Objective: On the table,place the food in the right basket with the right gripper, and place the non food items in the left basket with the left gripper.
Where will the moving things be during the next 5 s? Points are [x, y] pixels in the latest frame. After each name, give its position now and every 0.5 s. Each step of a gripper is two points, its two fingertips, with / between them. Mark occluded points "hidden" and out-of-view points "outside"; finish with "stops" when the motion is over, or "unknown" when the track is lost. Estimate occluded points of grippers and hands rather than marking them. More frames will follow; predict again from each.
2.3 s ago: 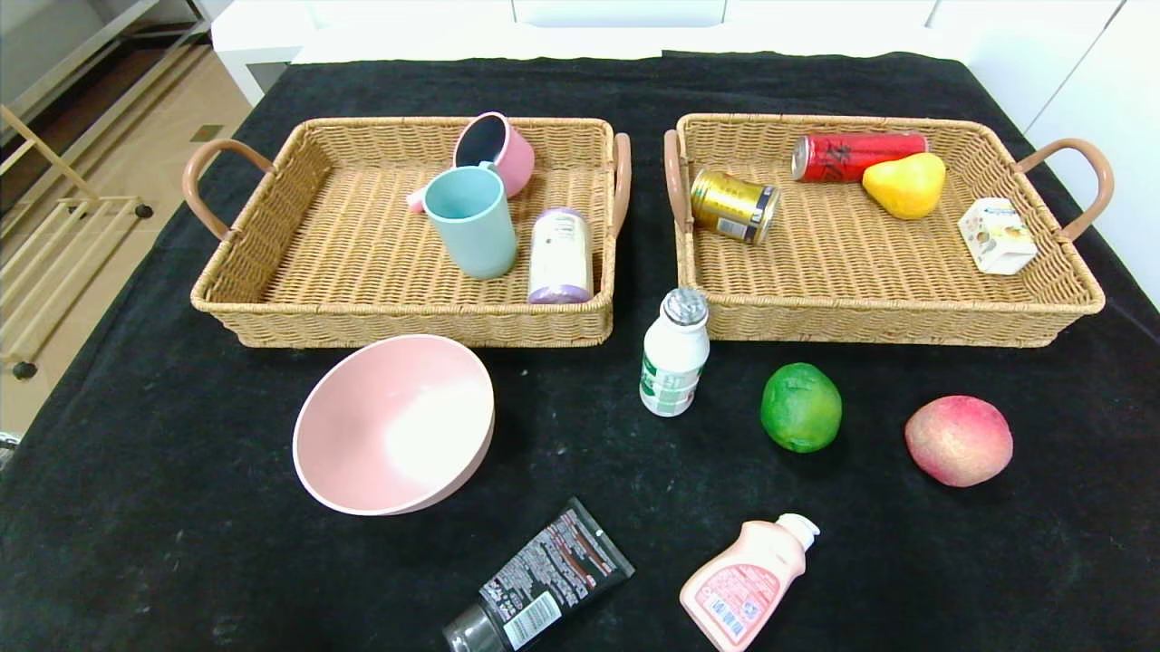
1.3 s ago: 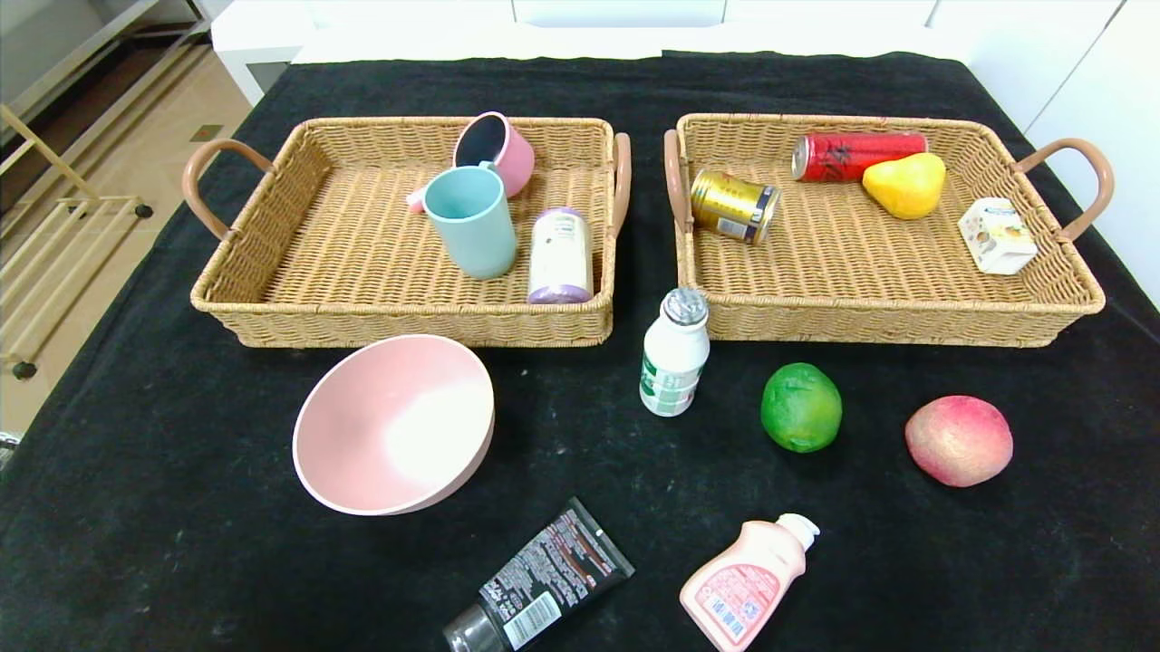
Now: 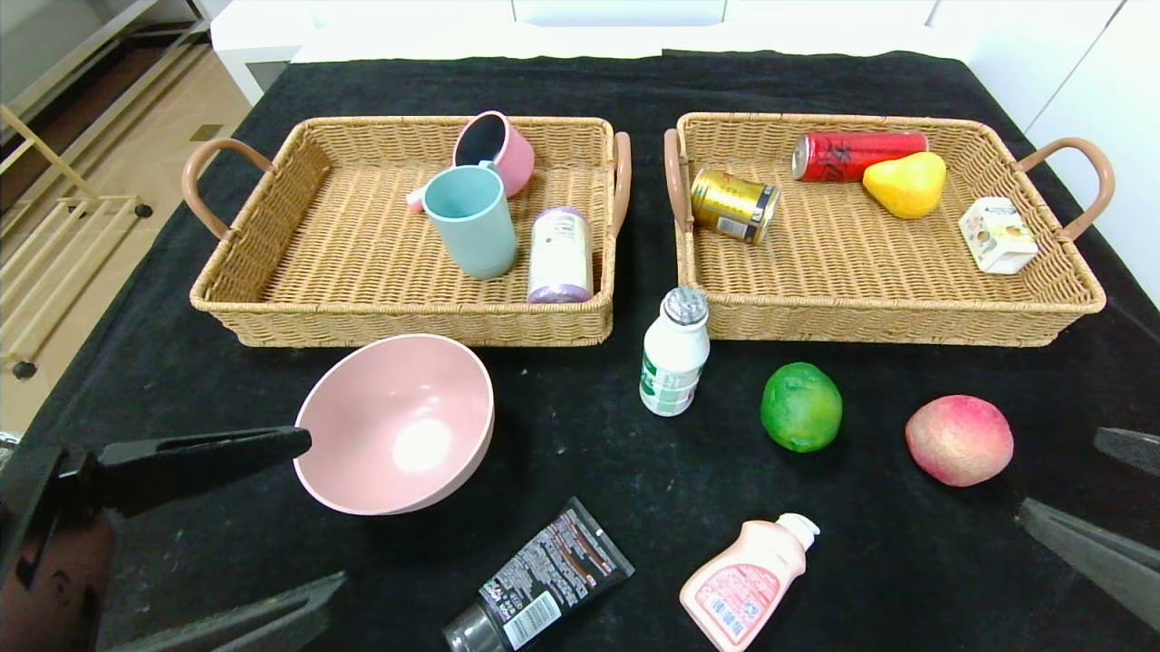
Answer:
left gripper: [310, 438]/[344, 578] [327, 418]/[377, 532] [344, 398]/[410, 486] [357, 381]/[437, 449] [359, 379]/[437, 448] [357, 380]/[437, 453] [356, 380]/[435, 456] [356, 381]/[433, 461] [354, 380]/[429, 465] [347, 375]/[421, 462] [341, 370]/[415, 461]
right gripper: [1019, 509]/[1095, 438] [999, 506]/[1077, 438] [978, 504]/[1058, 437] [964, 500]/[1047, 435] [975, 484]/[1063, 426] [1001, 451]/[1101, 414] [980, 433]/[1055, 417] [943, 418]/[997, 416] [898, 420]/[946, 416] [886, 425]/[929, 419] [888, 429]/[927, 422]

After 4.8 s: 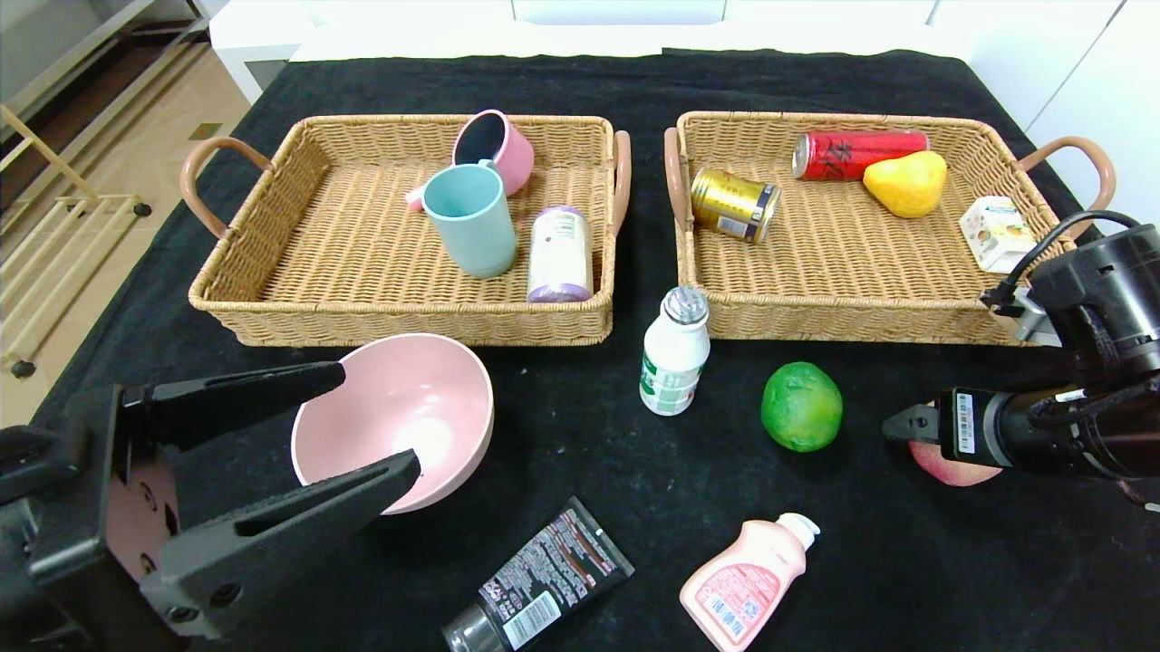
pink peach: [959, 440] [957, 440] [957, 440] [968, 398] [979, 357] [950, 265] [907, 223] [881, 211] [869, 221] [861, 229] [859, 232]
right gripper: [883, 427]/[924, 420] [895, 431]/[930, 424] [895, 431]/[930, 424] [906, 392]/[941, 387] [917, 353]/[952, 351] [892, 262]/[925, 268] [857, 218]/[889, 227] [836, 206]/[867, 217] [827, 213]/[859, 225] [819, 231]/[852, 242] [806, 277]/[843, 285]

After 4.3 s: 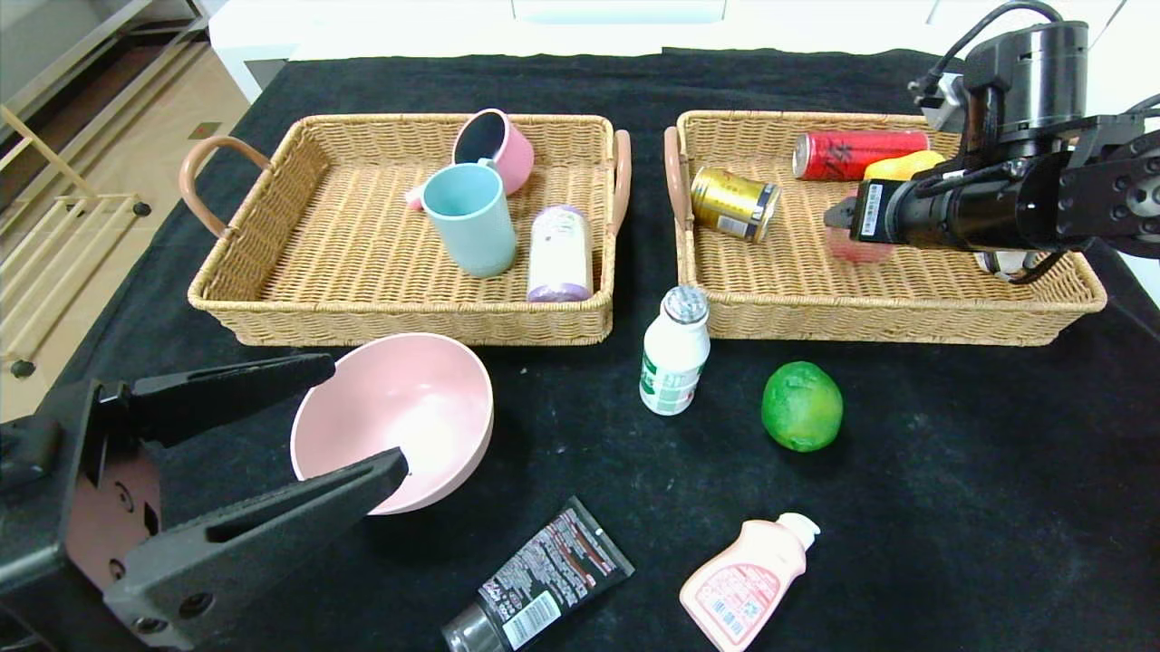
green lime: [801, 407] [801, 407] [801, 407] [801, 407] [801, 407] [801, 407] [801, 407] [801, 408] [803, 409] [819, 397] [864, 354]
right gripper: [823, 216]/[855, 228] [811, 262]/[846, 271] [798, 308]/[837, 313] [785, 352]/[827, 354] [762, 369]/[802, 369] [742, 384]/[783, 382] [739, 391]/[781, 389] [745, 397]/[781, 395] [746, 397]/[782, 396] [758, 382]/[795, 383] [793, 336]/[833, 338]

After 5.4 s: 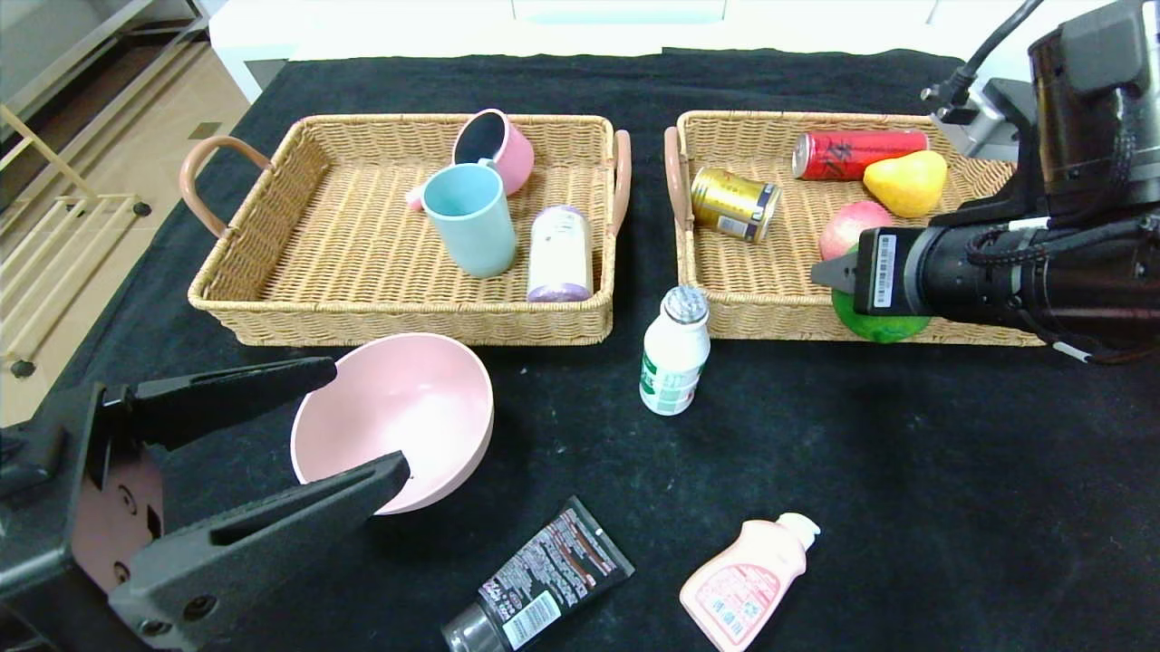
green lime: [883, 293] [840, 239] [833, 228] [829, 219] [813, 222] [800, 235] [800, 249] [795, 252] stops
left gripper: [337, 368]/[408, 462] [334, 364]/[404, 460] [329, 360]/[400, 455] [325, 357]/[395, 450] stops
right gripper: [810, 273]/[850, 283] [781, 219]/[816, 233] [779, 210]/[811, 224] [778, 204]/[808, 218] [774, 203]/[807, 219] [769, 205]/[807, 222] [771, 236]/[812, 250] [772, 314]/[836, 304] [742, 380]/[826, 338] [680, 418]/[765, 359] [634, 410]/[719, 353]

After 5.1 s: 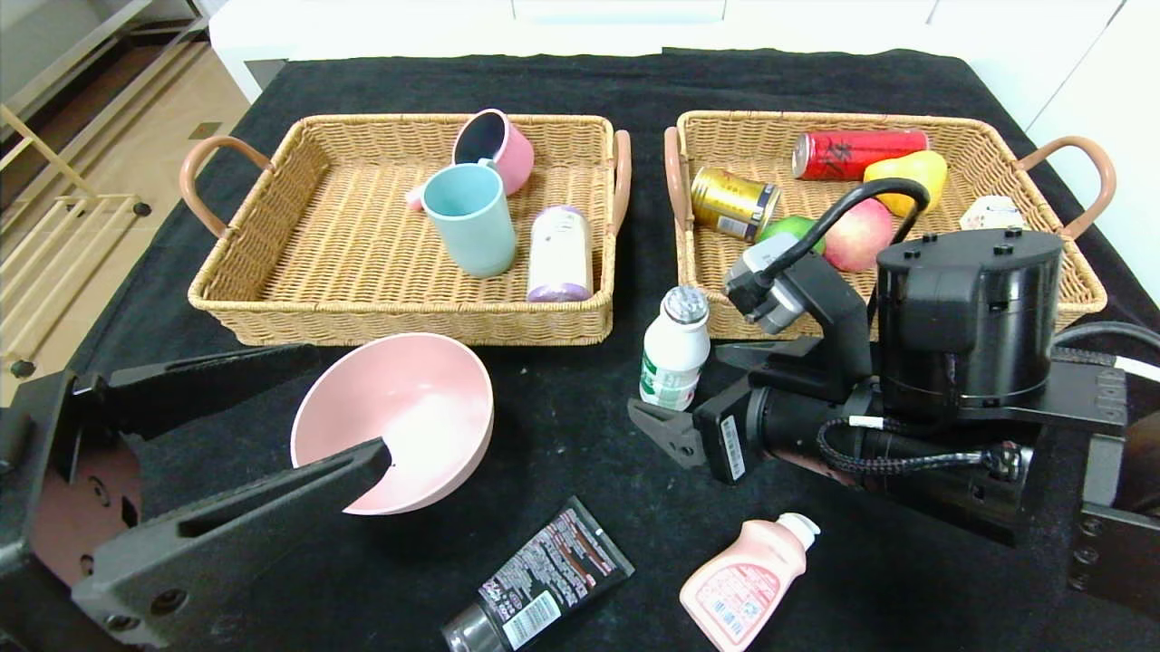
white drink bottle with green label: [674, 353] [674, 353] [677, 352] [680, 351] [681, 350] [700, 354] [798, 316] [913, 235] [980, 165] [979, 183] [976, 199]
left gripper: [319, 353]/[388, 449] [314, 350]/[386, 446] [316, 351]/[387, 447] [319, 353]/[389, 448] [321, 355]/[390, 450] [323, 356]/[393, 452] [330, 362]/[401, 458] [336, 368]/[408, 465] stops
right gripper: [629, 407]/[714, 351] [614, 373]/[697, 329] [620, 364]/[694, 331] [627, 355]/[692, 334] [633, 350]/[691, 337] [648, 355]/[710, 341] [735, 321]/[803, 307] [846, 239]/[910, 234] [920, 165]/[971, 169] [924, 180]/[970, 183] [927, 194]/[970, 196]

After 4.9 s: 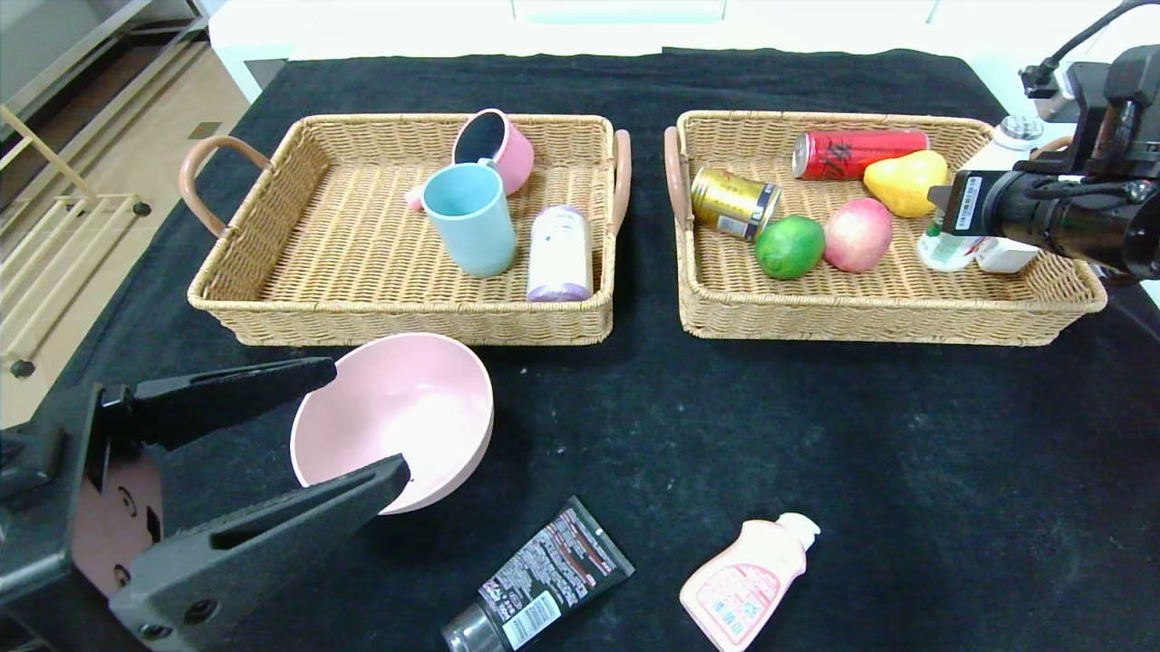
white drink bottle with green label: [977, 197] [971, 208] [965, 218] stops
right gripper: [928, 194]/[970, 196] [918, 197]/[969, 199] [908, 201]/[968, 202] [933, 221]/[996, 221] [933, 292]/[999, 286] [868, 379]/[932, 368] [781, 452]/[842, 436] [723, 503]/[778, 483] [701, 534]/[750, 516] [684, 531]/[740, 531] [687, 535]/[739, 541]

